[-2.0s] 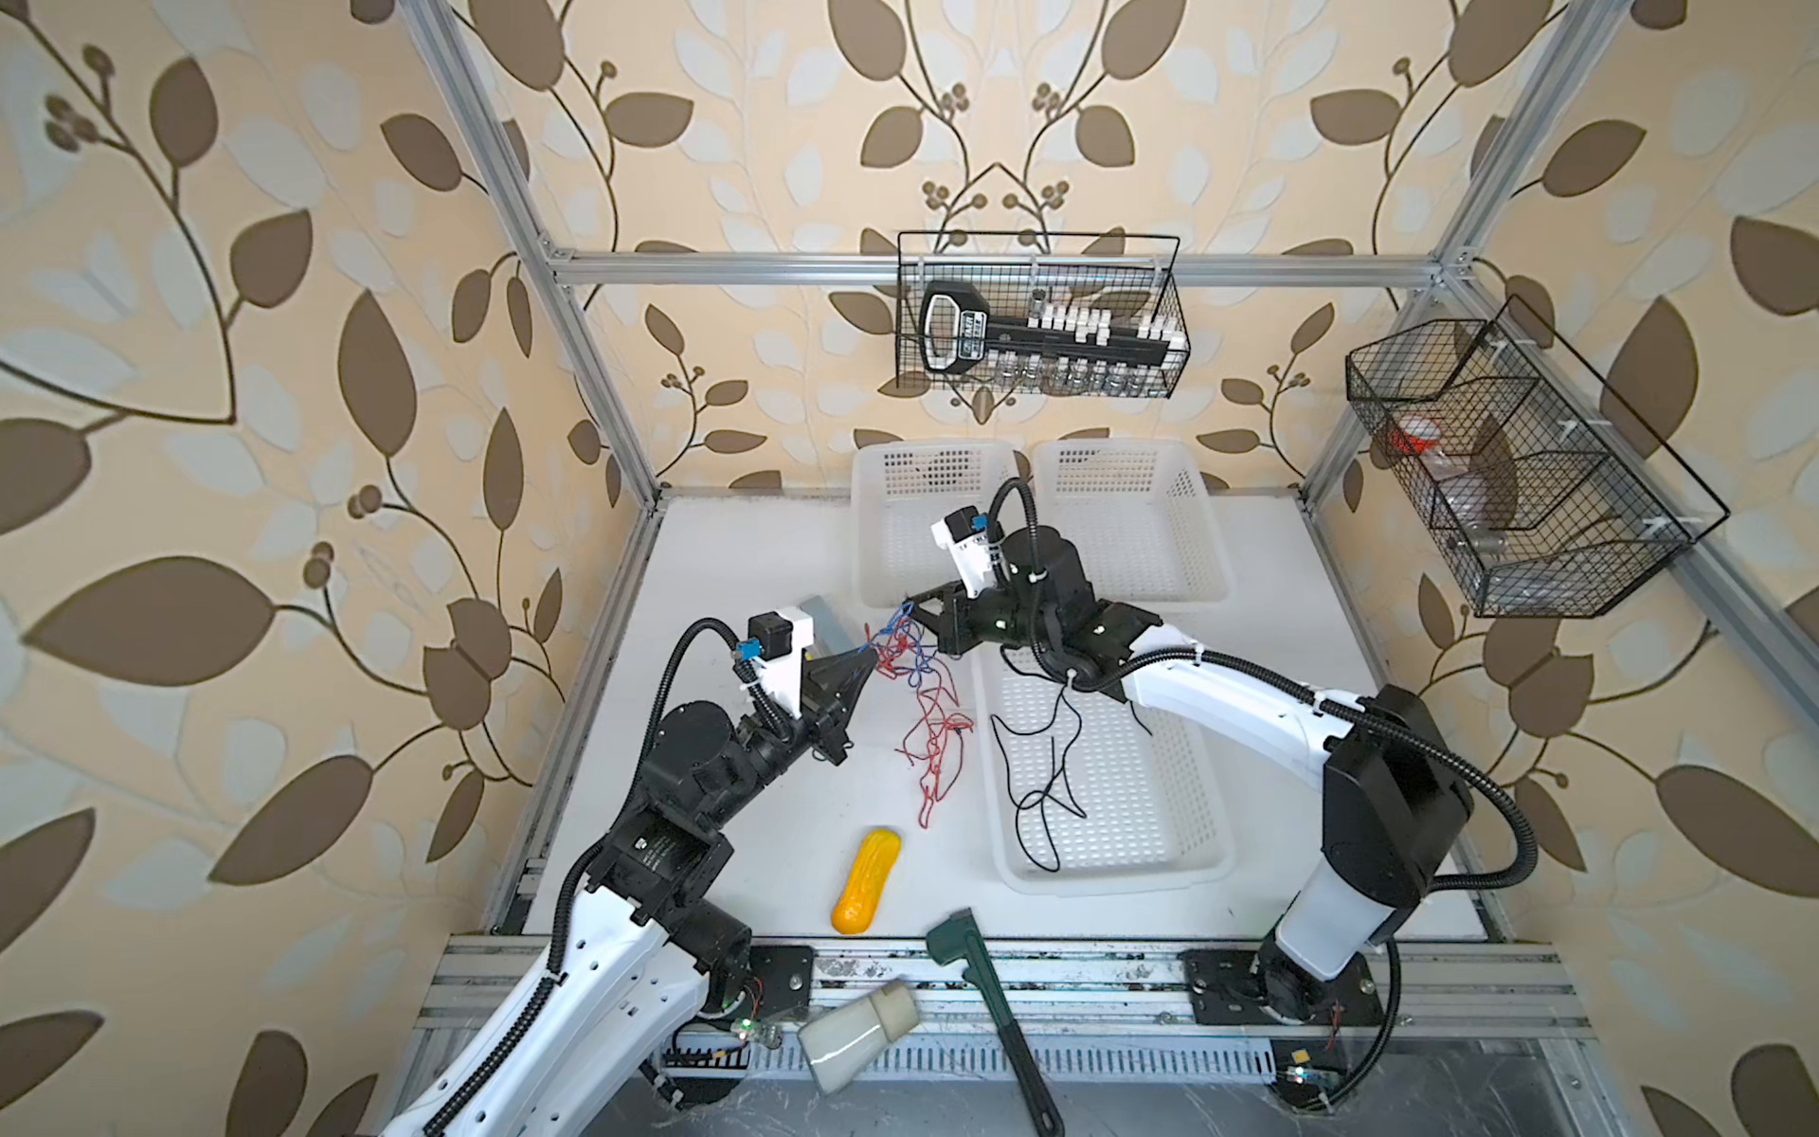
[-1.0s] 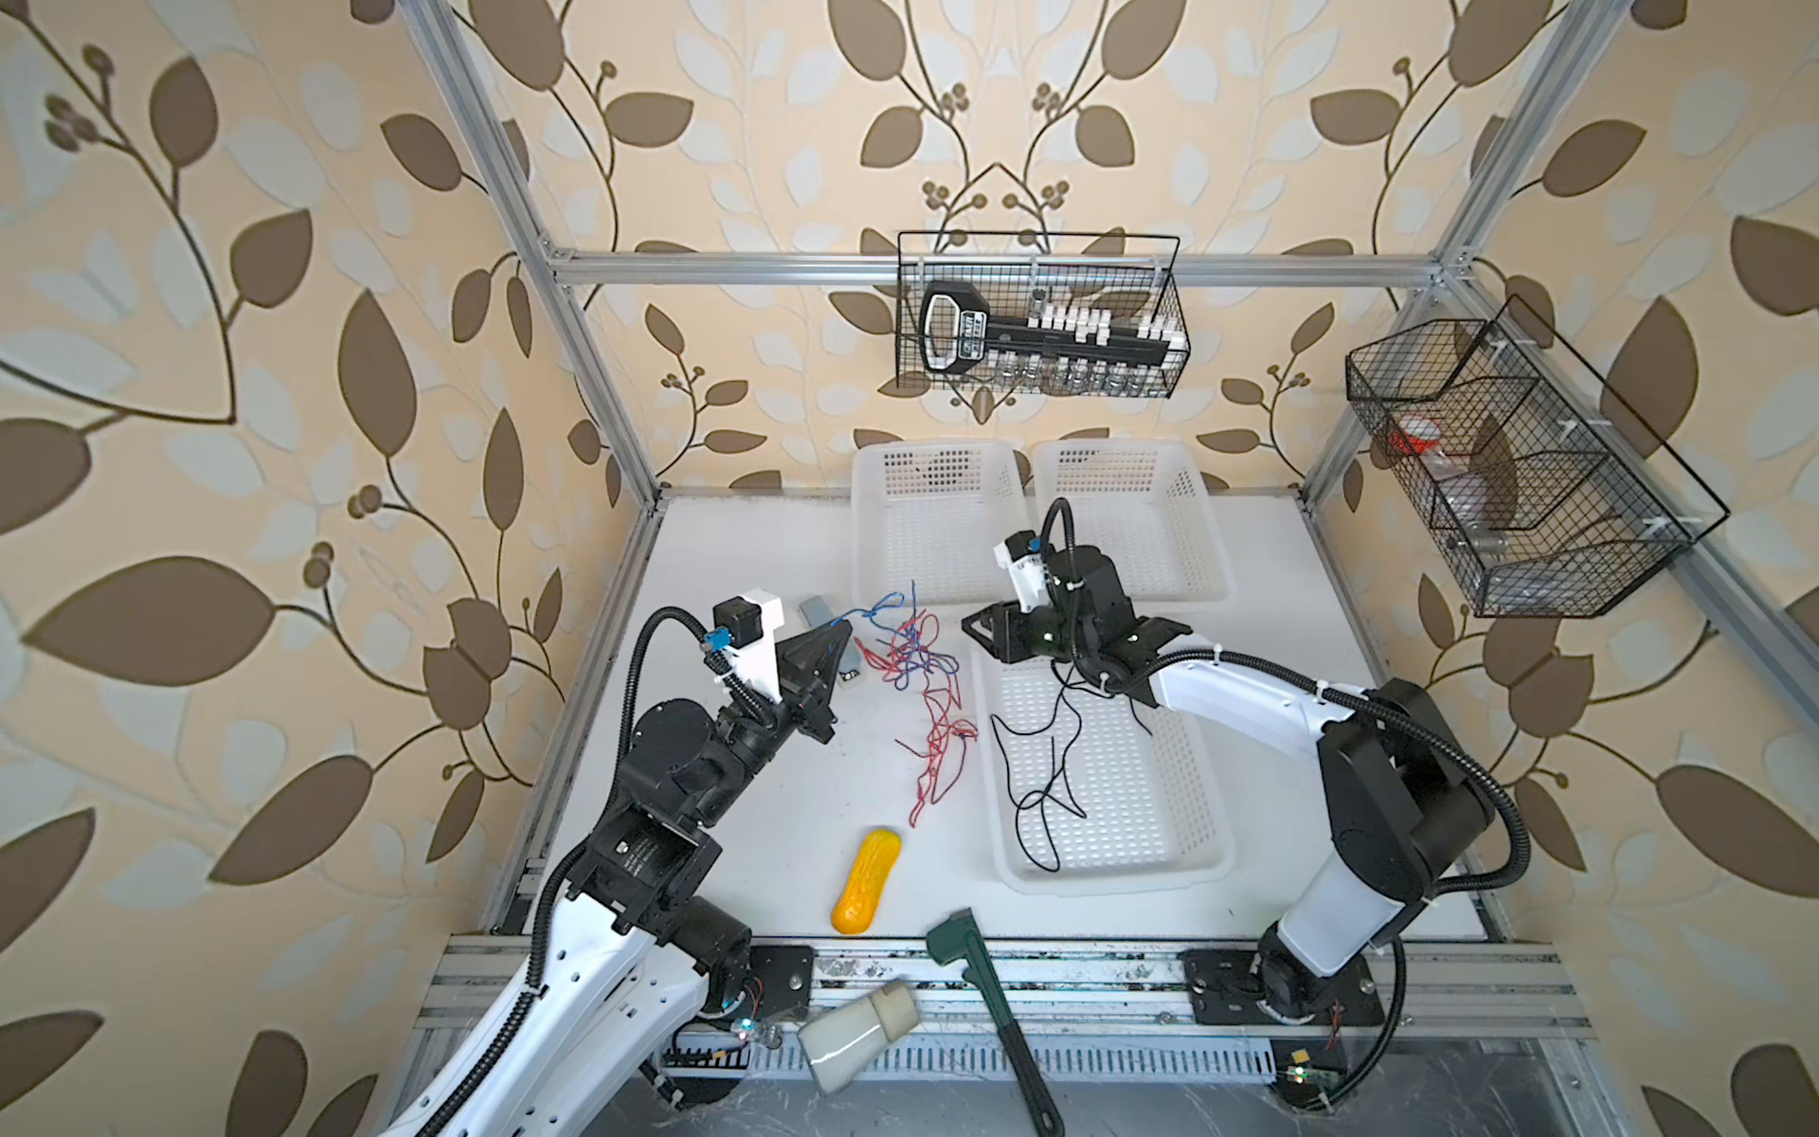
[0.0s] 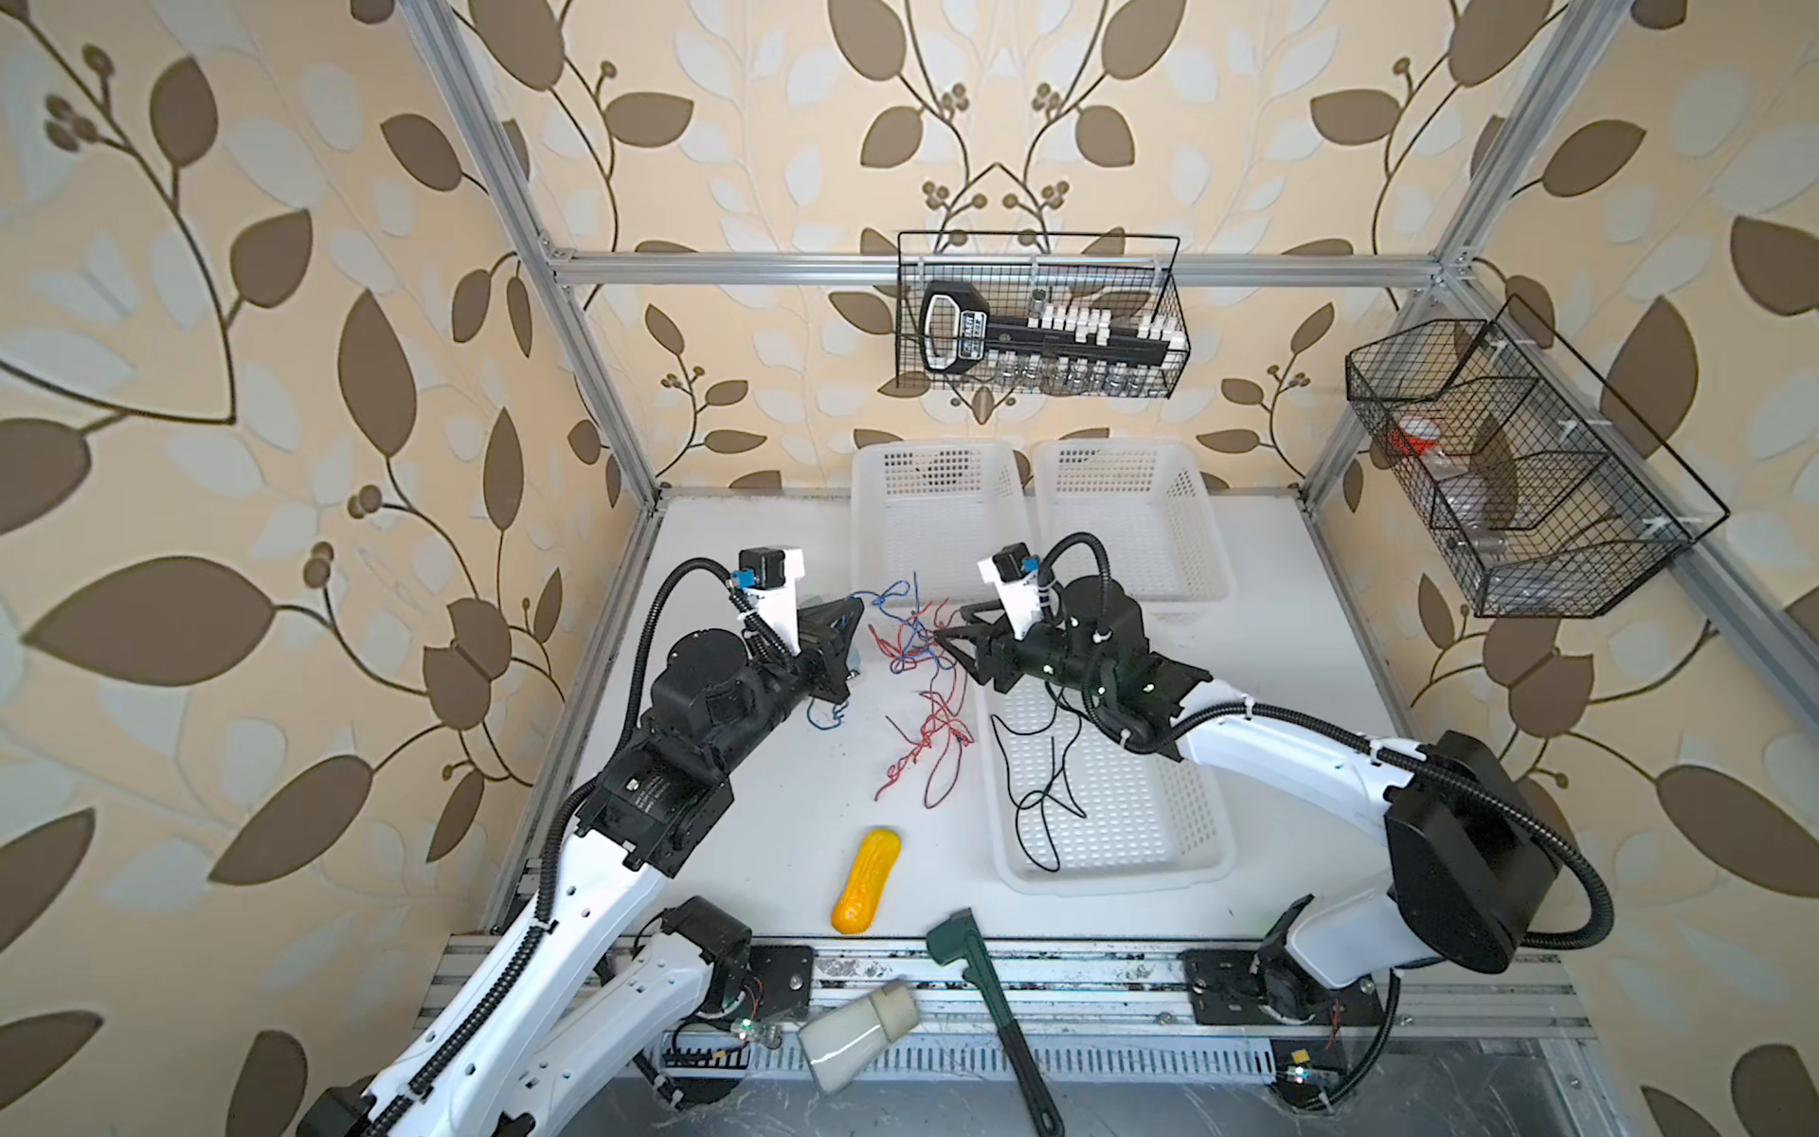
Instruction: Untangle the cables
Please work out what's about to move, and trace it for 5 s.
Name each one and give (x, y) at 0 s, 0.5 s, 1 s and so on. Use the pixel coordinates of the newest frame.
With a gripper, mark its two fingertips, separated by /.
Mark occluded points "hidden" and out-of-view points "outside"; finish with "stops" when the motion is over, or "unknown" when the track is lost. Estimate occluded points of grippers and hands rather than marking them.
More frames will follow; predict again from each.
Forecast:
blue cable: (858, 648) (855, 651) (855, 651) (844, 675) (832, 704) (812, 719) (820, 717) (834, 710) (827, 659) (844, 584) (885, 566)
short blue cable: (921, 651) (921, 651) (921, 651) (928, 634) (936, 620) (930, 636) (923, 631) (923, 621) (936, 628) (949, 663) (956, 666)
red cable: (938, 716) (938, 716) (938, 716) (943, 693) (950, 681) (927, 700) (905, 690) (901, 666) (918, 667) stops
red cable: (912, 651) (909, 654) (909, 654) (914, 635) (929, 620) (882, 666) (867, 660) (875, 646) (894, 659) (898, 685) (904, 683)
red cable with alligator clip: (918, 742) (918, 742) (918, 742) (930, 721) (941, 700) (883, 710) (867, 707) (870, 695) (883, 705) (891, 722) (893, 720)
robot's left gripper: (860, 601)/(861, 601) (856, 606)/(856, 606) (852, 605)/(852, 605) (839, 635)/(840, 636) (847, 685)/(847, 685) (781, 684)/(781, 684) (827, 684)/(827, 684) (854, 692)/(854, 692) (808, 657)/(808, 657) (851, 535)/(852, 535) (889, 504)/(890, 504)
robot's right gripper: (936, 635)/(959, 615) (908, 634)/(926, 619) (901, 636)/(907, 631) (908, 634)/(909, 634) (932, 626)/(932, 626) (956, 620)/(956, 620) (955, 609)/(955, 609) (918, 594)/(918, 593) (955, 619)/(955, 619) (958, 669)/(959, 669) (971, 672)/(971, 672)

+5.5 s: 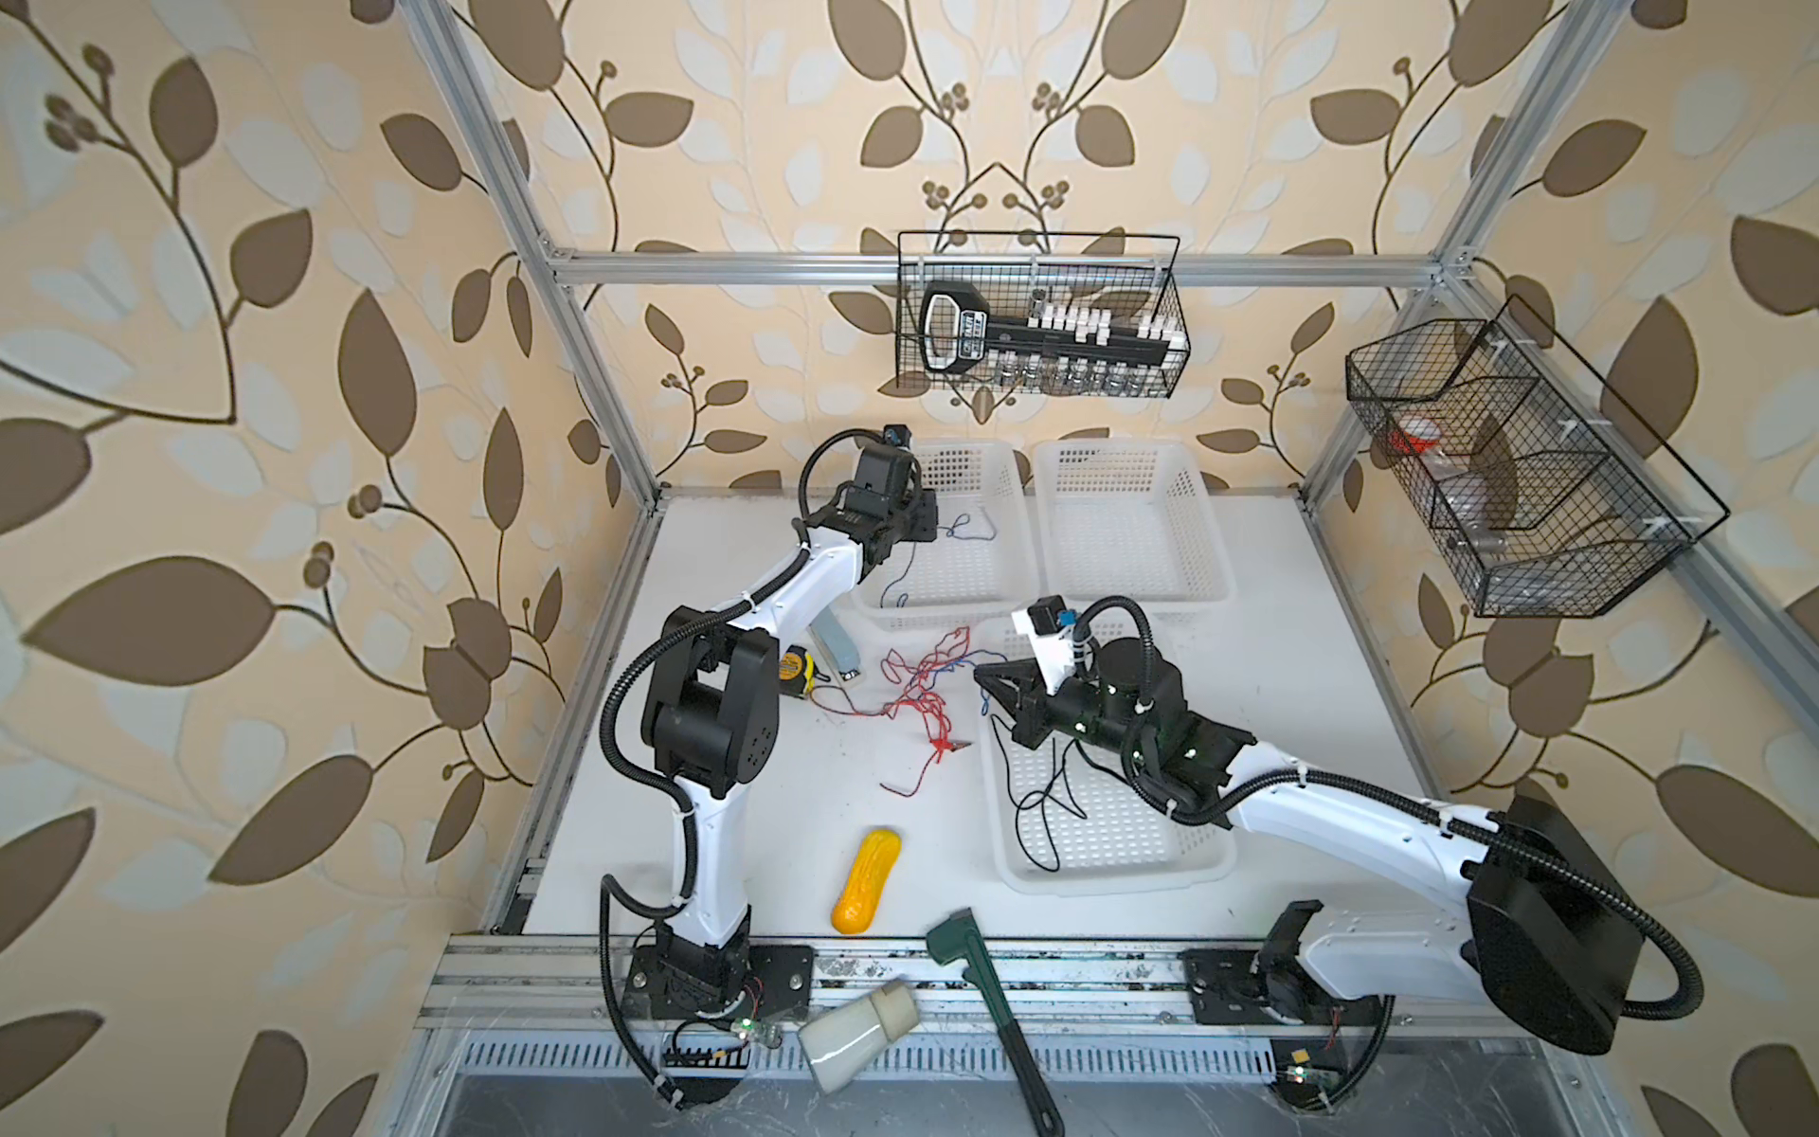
short blue cable: (964, 668) (953, 654) (943, 640) (935, 626) (932, 618) (931, 621) (937, 633) (940, 648) (937, 644) (953, 623) (986, 567)
red cable: (929, 679) (925, 673) (921, 667) (917, 661) (915, 657) (916, 661) (920, 672) (928, 694) (933, 708) (936, 721) (938, 728)
robot's left gripper: (907, 495)/(935, 498) (887, 512)/(948, 520) (838, 554)/(905, 560) (822, 623)/(879, 632) (866, 670)/(913, 681) (872, 672)/(888, 674) (873, 662)/(873, 662) (836, 651)/(884, 657) (865, 682)/(915, 693) stops
robot's right gripper: (975, 674)/(975, 674) (978, 664)/(978, 664) (964, 629)/(964, 629) (954, 613)/(954, 613) (946, 609)/(946, 609) (946, 611)/(946, 611) (952, 619)/(952, 619) (961, 639)/(961, 639) (951, 638)/(951, 638) (974, 619)/(975, 619) (1010, 561)/(1010, 561)

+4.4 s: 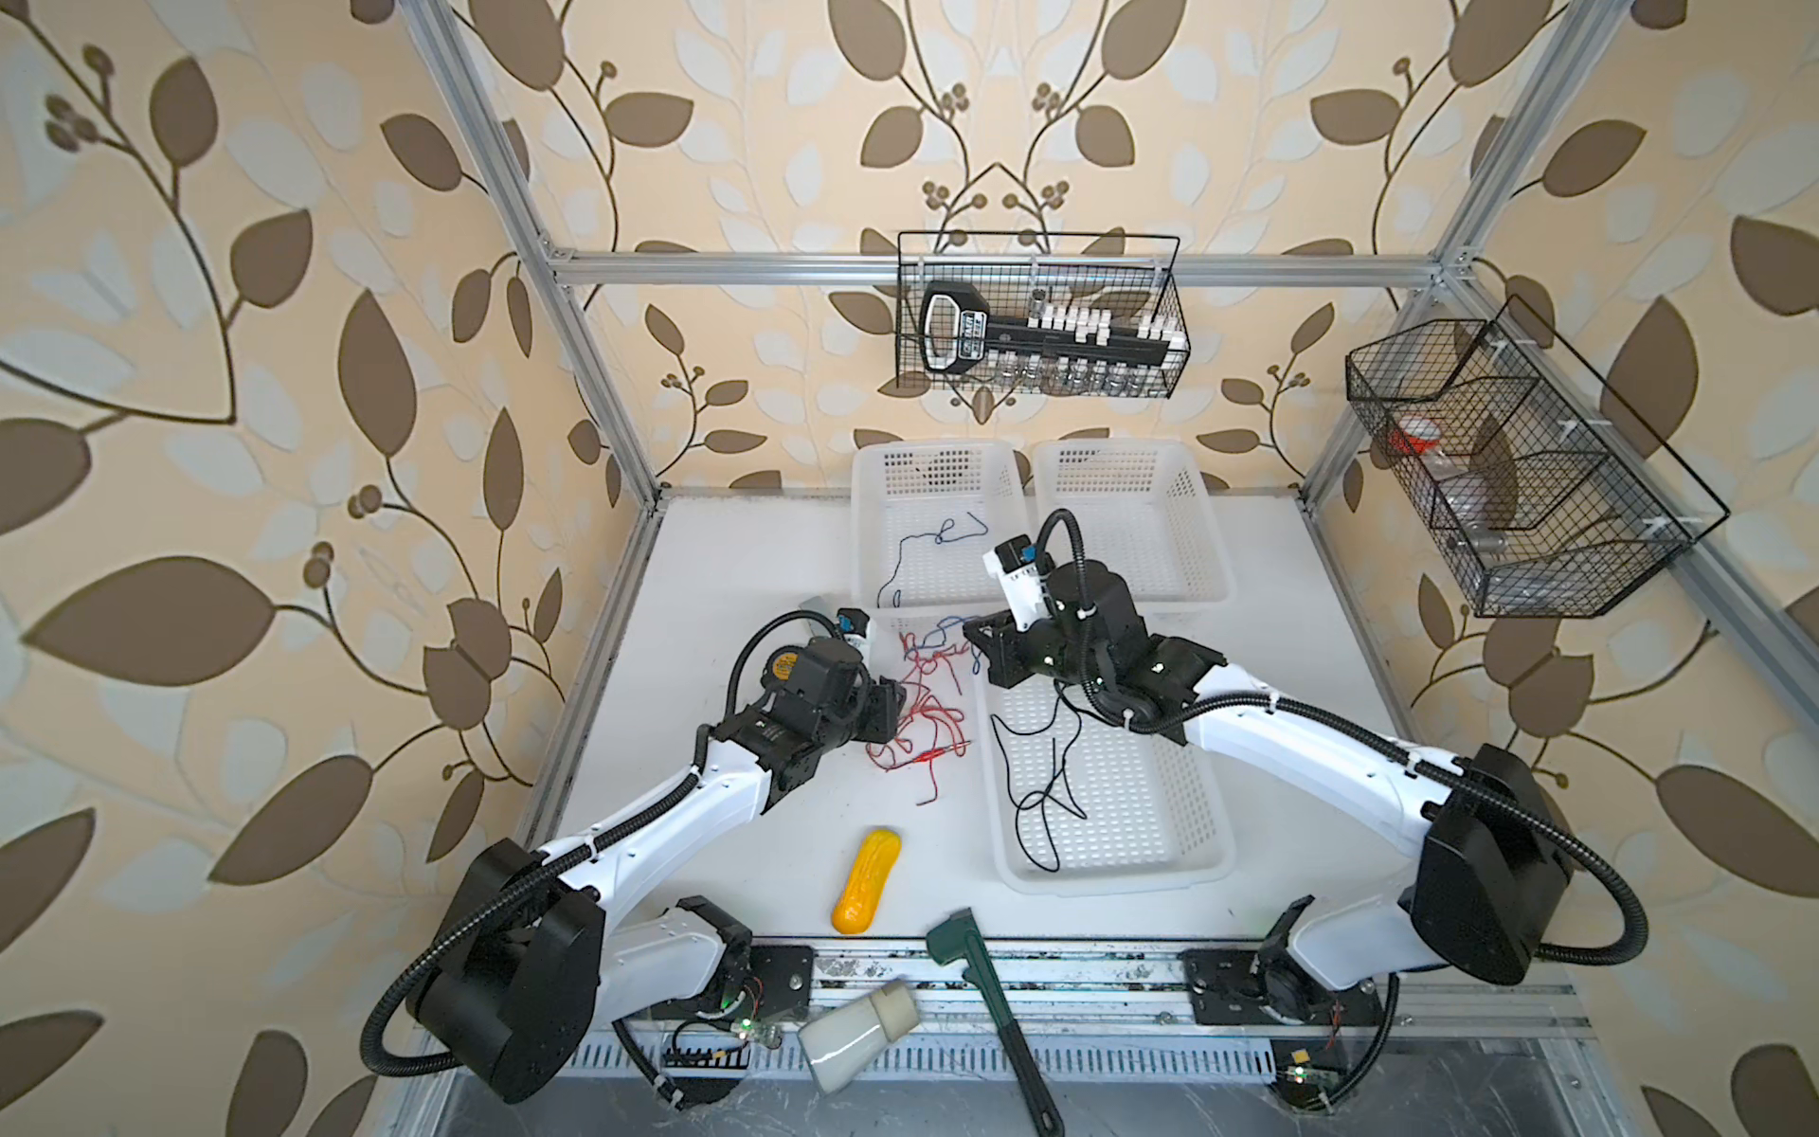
short blue cable: (944, 637) (992, 566) (963, 572) stops
red cable: (935, 719) (938, 728) (938, 728) (938, 728) (938, 728) (940, 716) (918, 693) (925, 702) (931, 696) (940, 690) (968, 650)
red cable: (915, 677) (921, 674) (921, 674) (921, 674) (921, 671) (916, 664) (883, 651) (885, 670) (894, 664) (901, 658) (927, 634)
robot's left gripper: (874, 685)/(906, 692) (868, 681)/(901, 688) (859, 683)/(907, 691) (865, 707)/(911, 714) (883, 685)/(919, 691) (909, 680)/(909, 680) (867, 634)/(868, 634) (866, 652)/(867, 652) (883, 652)/(883, 652) (884, 643)/(889, 646) (847, 636)/(906, 659)
robot's right gripper: (965, 630)/(965, 630) (1017, 567)/(1017, 567) (968, 556)/(968, 556) (968, 567)/(977, 564) (983, 568)/(1000, 562) (993, 583)/(1012, 576) (957, 619)/(977, 605) (958, 660)/(978, 641) (944, 675)/(964, 658) (944, 667)/(945, 667) (988, 638)/(989, 638)

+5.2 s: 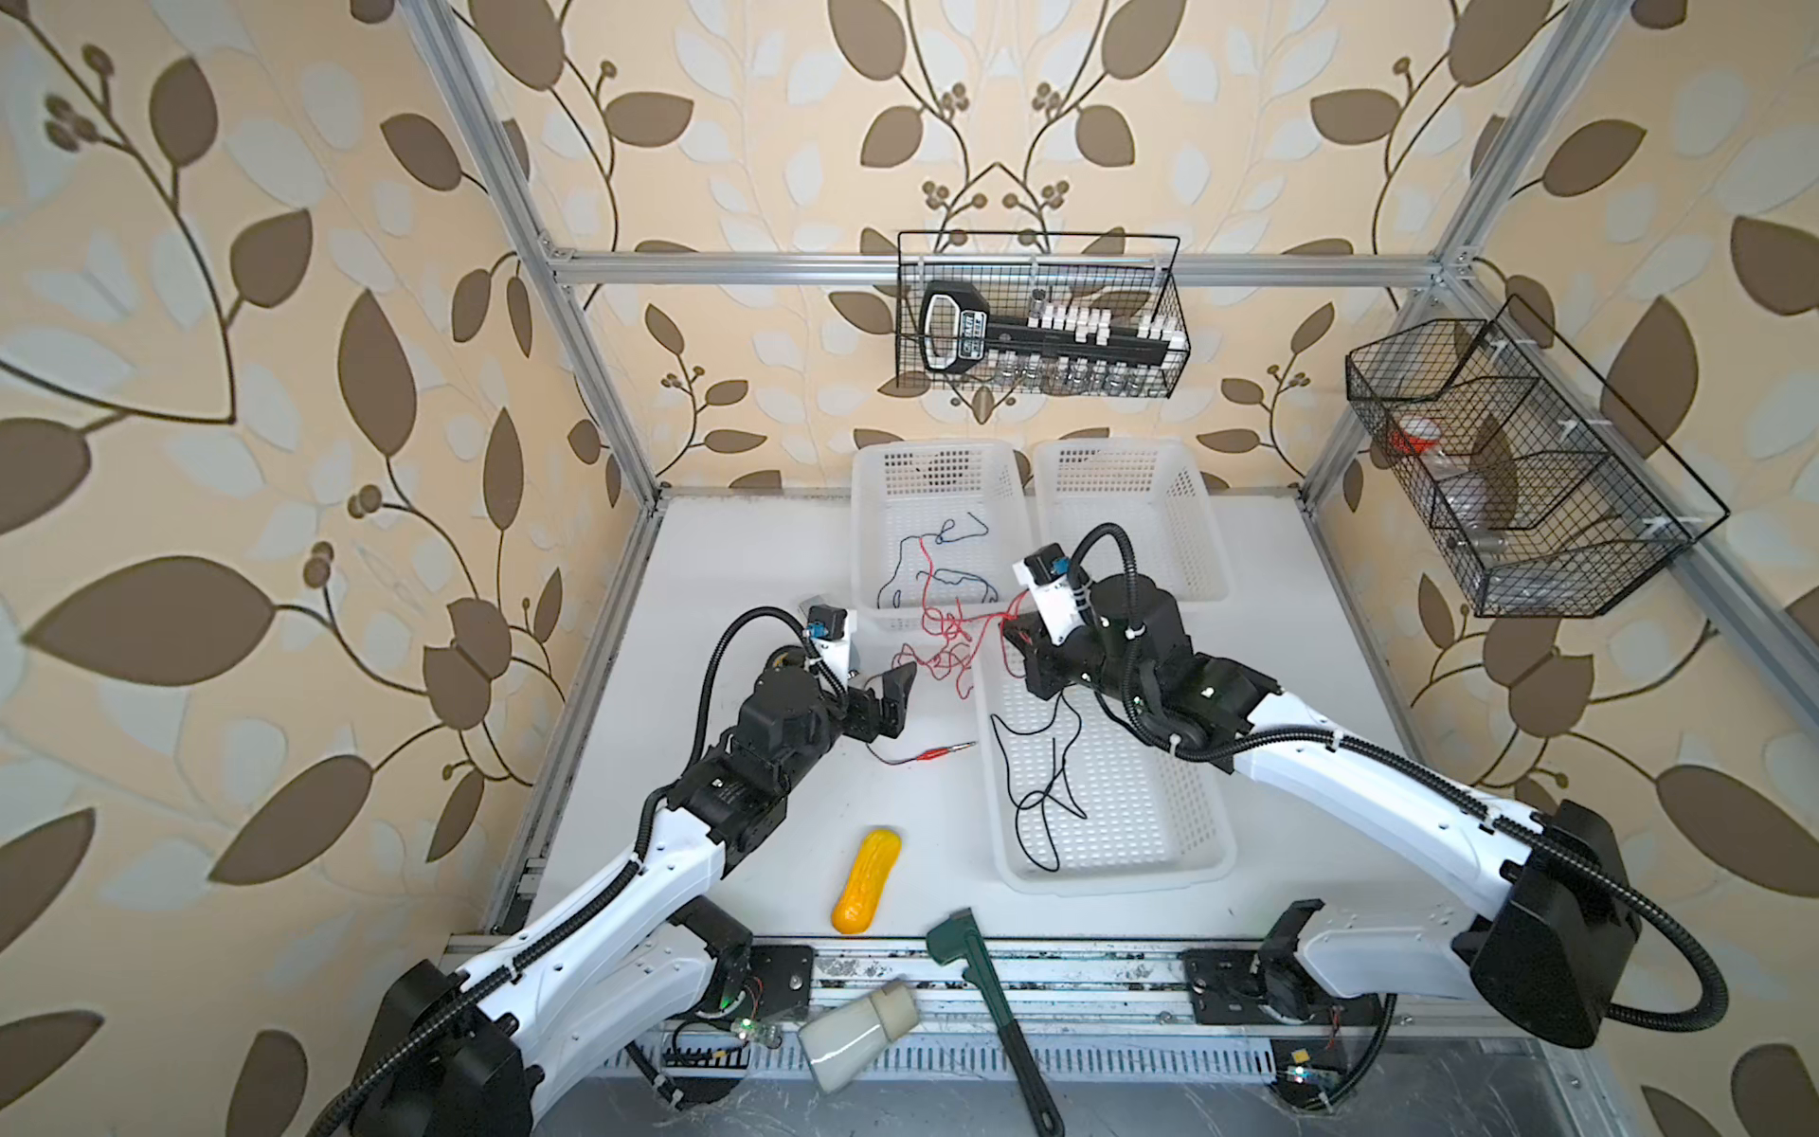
red cable: (981, 631) (992, 615) (985, 614) (984, 604) (1017, 575) (1095, 540) stops
red cable: (938, 623) (934, 627) (915, 627) (896, 618) (878, 630) (863, 640) (884, 638) (891, 632) (892, 623) (900, 593) (898, 583)
robot's left gripper: (848, 642)/(913, 668) (873, 646)/(933, 675) (890, 630)/(948, 661) (931, 627)/(941, 632) (895, 633)/(895, 633) (883, 655)/(883, 655) (916, 666)/(916, 666) (917, 664)/(917, 664) (922, 651)/(922, 651) (939, 607)/(939, 607) (945, 594)/(946, 594)
robot's right gripper: (1002, 627)/(1003, 626) (1001, 607)/(1001, 607) (979, 612)/(980, 611) (978, 603)/(978, 603) (1041, 566)/(1041, 566) (1123, 537)/(1124, 537) (1135, 523)/(1140, 523) (1124, 533)/(1144, 534) (1087, 552)/(1110, 548) (1005, 623)/(1027, 606) (946, 664)/(965, 645)

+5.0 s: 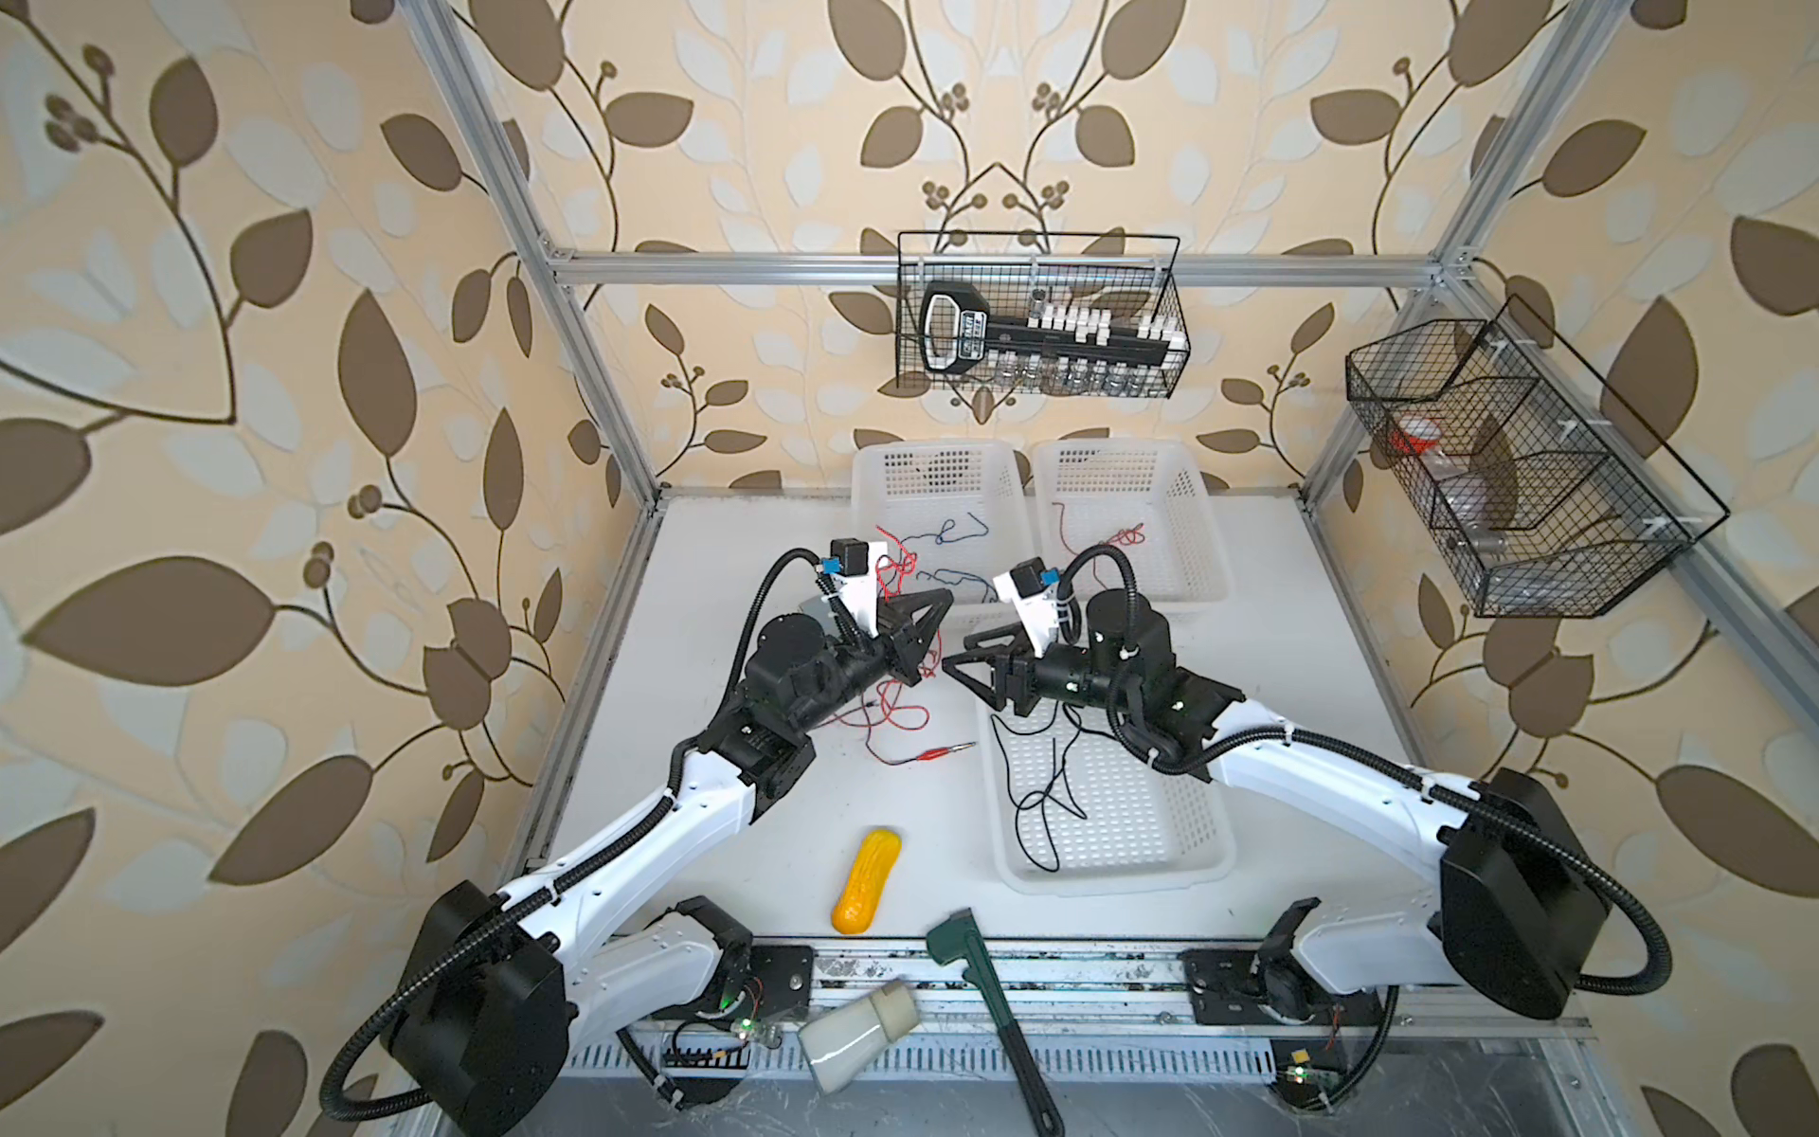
red cable: (898, 583) (893, 595) (902, 616) (923, 617) (974, 587) (1038, 550) (1091, 520) (1098, 531) stops
robot's left gripper: (946, 594)/(946, 594) (944, 591)/(945, 591) (889, 595)/(938, 621) (860, 616)/(914, 638) (833, 622)/(892, 644) (826, 656)/(889, 665) (809, 699)/(880, 699) (813, 722)/(883, 718) (824, 738)/(883, 735) (839, 735)/(889, 730) (879, 739)/(880, 739)
robot's right gripper: (944, 664)/(963, 646) (925, 638)/(925, 638) (953, 639)/(953, 639) (982, 629)/(982, 629) (1027, 601)/(1027, 601) (1129, 547)/(1129, 547) (1146, 533)/(1146, 533) (1135, 535)/(1151, 538) (1147, 509)/(1178, 515) (1126, 518)/(1160, 521) (1080, 543)/(1112, 542)

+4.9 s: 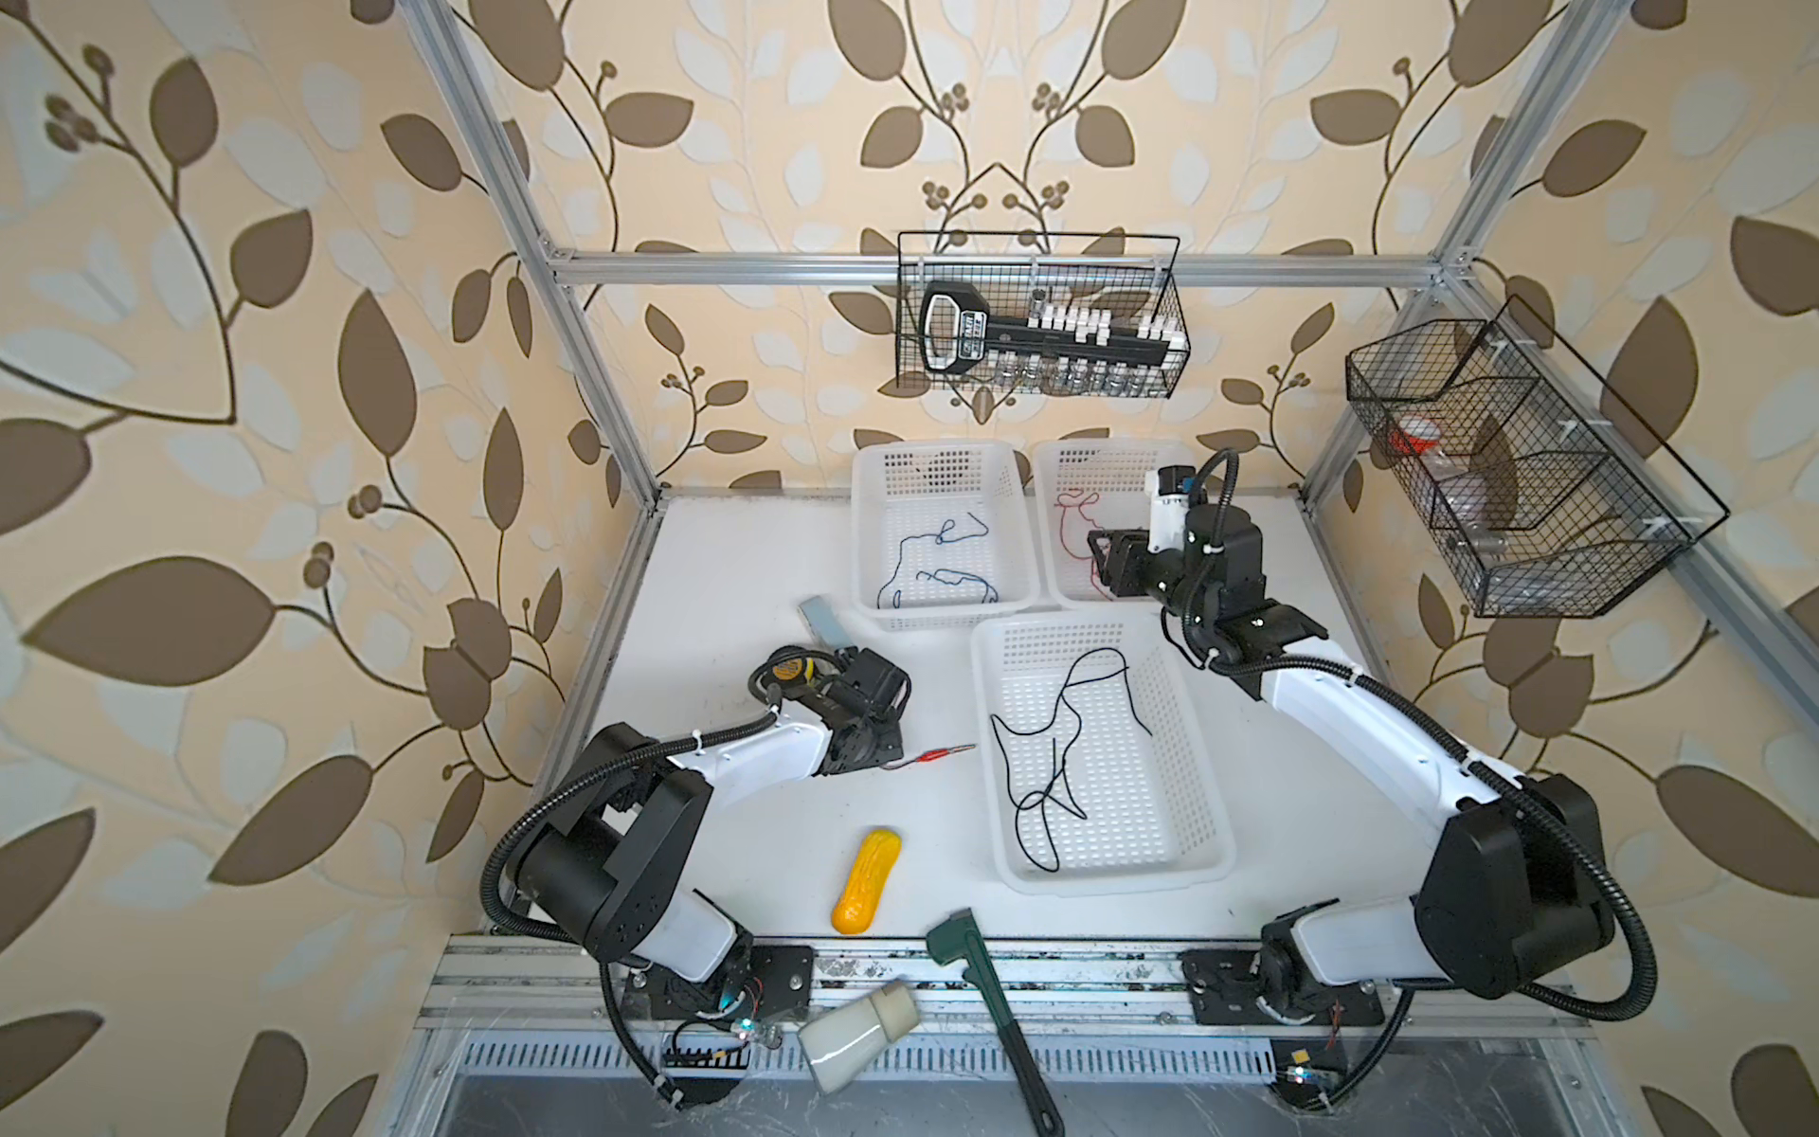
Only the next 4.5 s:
red cable with alligator clip: (898, 731) (916, 647) (965, 598) (1037, 559) (1101, 546) (1107, 554) (1092, 555) stops
robot's left gripper: (875, 741)/(882, 741) (891, 657)/(891, 657) (942, 576)/(942, 576) (1017, 516)/(1017, 516) (1116, 510)/(1116, 510) (1077, 525)/(1121, 529) (1040, 550)/(1097, 565) (913, 571)/(982, 591) (722, 667)/(795, 662) (684, 684)/(754, 669)
robot's right gripper: (1091, 535)/(1123, 536) (1037, 597)/(1062, 589) (995, 630)/(1020, 600) (1116, 552)/(1164, 551) (1195, 594)/(1245, 609) (1192, 603)/(1242, 618) (1197, 629)/(1255, 648) (1205, 655)/(1267, 667) (1205, 642)/(1279, 654) (1206, 641)/(1279, 654)

